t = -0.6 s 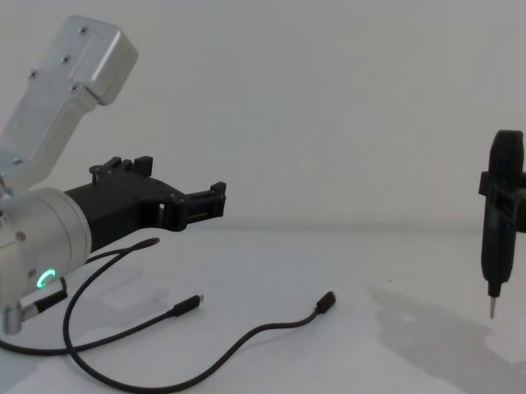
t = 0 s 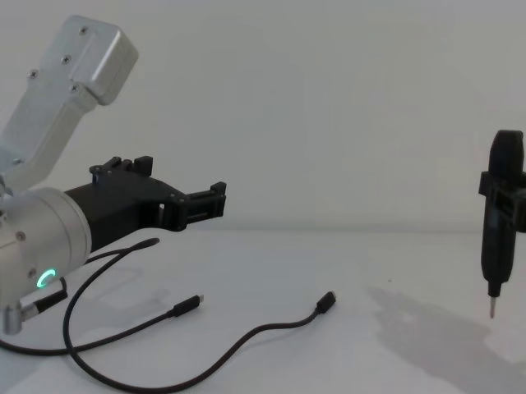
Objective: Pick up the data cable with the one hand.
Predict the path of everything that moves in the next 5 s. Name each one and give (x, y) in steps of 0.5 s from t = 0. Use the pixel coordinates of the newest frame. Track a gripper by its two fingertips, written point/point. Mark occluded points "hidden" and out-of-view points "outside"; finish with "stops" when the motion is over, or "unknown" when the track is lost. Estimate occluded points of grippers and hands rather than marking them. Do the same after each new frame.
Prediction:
black voltage tester pen: (501, 213) (499, 212) (497, 211) (464, 186) (412, 145) (387, 126) (375, 102) (370, 95) (370, 94) (372, 112) (358, 136)
left gripper: (220, 198)/(146, 169) (220, 198)/(146, 169) (220, 198)/(146, 169) (240, 205)/(168, 176) (272, 218)/(205, 189) (307, 259)/(242, 231) (308, 305)/(245, 270) (294, 348)/(237, 303) (284, 360)/(228, 312) (274, 354)/(234, 322) (258, 344)/(243, 330)
right gripper: (486, 188)/(510, 182) (483, 187)/(507, 181) (481, 186)/(505, 180) (450, 162)/(472, 157) (401, 123)/(420, 118) (376, 103)/(394, 98) (365, 79)/(381, 76) (360, 71)/(375, 68) (360, 70)/(375, 67) (361, 89)/(376, 85) (349, 114)/(363, 110)

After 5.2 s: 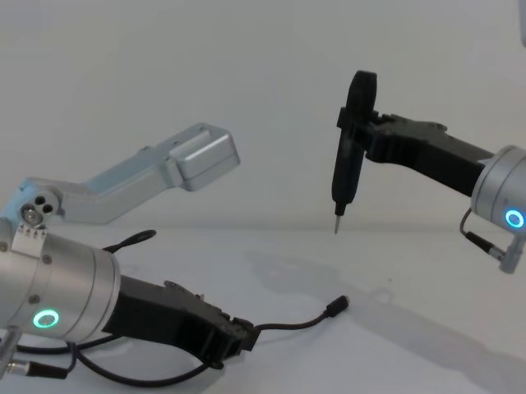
black voltage tester pen: (353, 144) (358, 172) (376, 197) (365, 194) (355, 191) (353, 193) (354, 195) (355, 199) (352, 207) stops
right gripper: (343, 122)/(357, 118) (348, 152)/(362, 147) (367, 176)/(381, 172) (355, 172)/(370, 167) (345, 169)/(360, 165) (343, 171)/(357, 166) (344, 174)/(358, 169) (345, 179)/(359, 174) (342, 187)/(356, 181) stops

